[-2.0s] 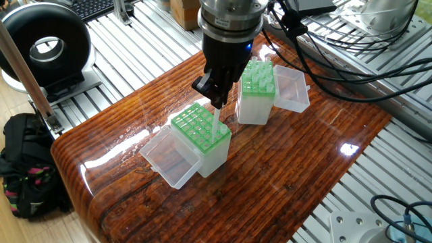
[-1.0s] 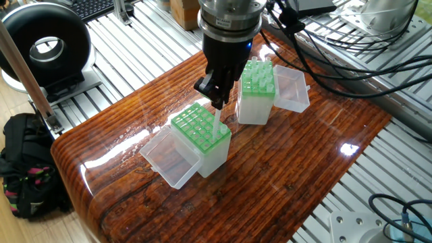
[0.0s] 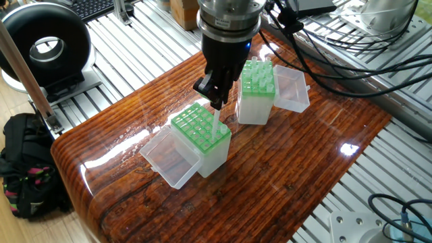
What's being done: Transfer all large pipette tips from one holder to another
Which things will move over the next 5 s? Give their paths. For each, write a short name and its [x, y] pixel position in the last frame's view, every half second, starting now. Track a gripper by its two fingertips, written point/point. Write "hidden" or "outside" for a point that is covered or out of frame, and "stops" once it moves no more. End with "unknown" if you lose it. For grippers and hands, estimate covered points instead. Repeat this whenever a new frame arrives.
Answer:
large clear pipette tip: [215, 126] [214, 126] [213, 136] [211, 147] [211, 152] stops
gripper: [212, 108]/[219, 101] [210, 108]/[219, 100] [209, 107]/[218, 98] [216, 97]/[223, 89] [224, 80]/[228, 73] [226, 75]/[231, 67] [228, 71]/[234, 64] [231, 60]/[235, 53] [232, 61]/[235, 54] [235, 69]/[238, 61] [240, 73]/[242, 65]

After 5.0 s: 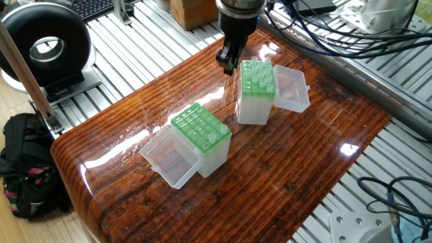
gripper: [242, 74]/[244, 67] [244, 77]/[246, 69] [245, 78]/[247, 71] [245, 79]/[247, 71] [244, 78]/[246, 71] [244, 78]/[245, 72] [244, 77]/[245, 73] [244, 76]/[245, 72] [245, 73]/[246, 69] [243, 67]/[244, 64] [241, 63]/[242, 59]

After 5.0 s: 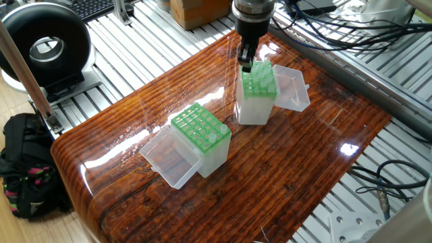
large clear pipette tip: [245, 85] [243, 77] [244, 70] [244, 66] [244, 66] [244, 66] [244, 66] [244, 66] [244, 66] [246, 45] [246, 45]
green-topped tip holder with clear lid: [269, 92] [265, 92] [264, 92] [263, 92] [263, 92] [263, 92] [263, 92] [263, 92] [263, 92] [259, 90] [259, 90]
gripper: [242, 66]/[243, 62] [241, 61]/[242, 58] [242, 57]/[243, 54] [242, 53]/[244, 49] [244, 46]/[246, 42] [247, 41]/[249, 38] [243, 39]/[245, 36] [240, 38]/[242, 34] [242, 33]/[243, 30] [246, 29]/[247, 25] [239, 26]/[241, 23]

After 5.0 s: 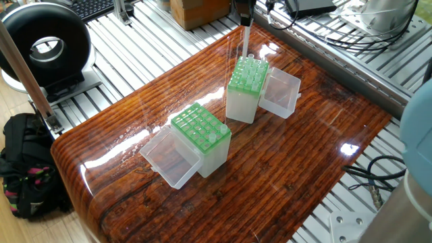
large clear pipette tip: [246, 45] [233, 56] [237, 57] [238, 57] [236, 67] [216, 84] [207, 87] [201, 88] [201, 88] [210, 88] [197, 103]
gripper: [244, 27]/[246, 24] [235, 29]/[237, 25] [230, 38]/[233, 35] [235, 38]/[237, 36] [243, 39]/[245, 36] [229, 52]/[231, 49] [215, 67]/[218, 64] [204, 70]/[207, 67] [201, 71]/[204, 68] [210, 70]/[213, 66] [199, 80]/[202, 76]

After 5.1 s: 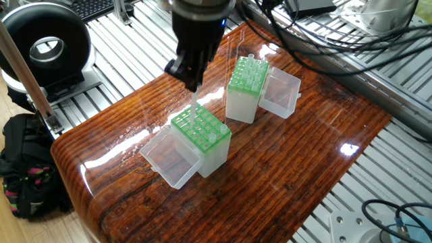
large clear pipette tip: [194, 107] [194, 110] [198, 116] [202, 119] [203, 121] [205, 124] stops
gripper: [191, 93]/[194, 91] [195, 94]/[198, 91] [199, 98]/[201, 95] [203, 103]/[205, 100] [205, 104]/[207, 101] [204, 105]/[206, 102] [205, 105]/[207, 102] [203, 106]/[206, 103] [203, 107]/[206, 104] [201, 109]/[206, 103] [201, 110]/[207, 103]

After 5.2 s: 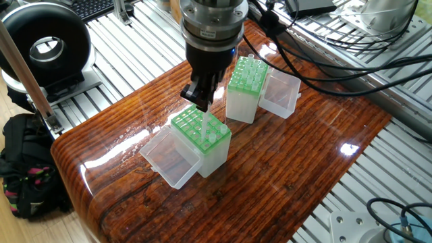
large clear pipette tip: [205, 126] [203, 137] [201, 153] stops
gripper: [201, 110]/[207, 102] [199, 110]/[206, 100] [200, 103]/[207, 95] [212, 83]/[216, 75] [221, 72]/[224, 63] [223, 73]/[227, 65] [227, 66]/[232, 60] [236, 52]/[240, 45] [232, 55]/[236, 48] [229, 67]/[233, 61] [233, 72]/[237, 65]

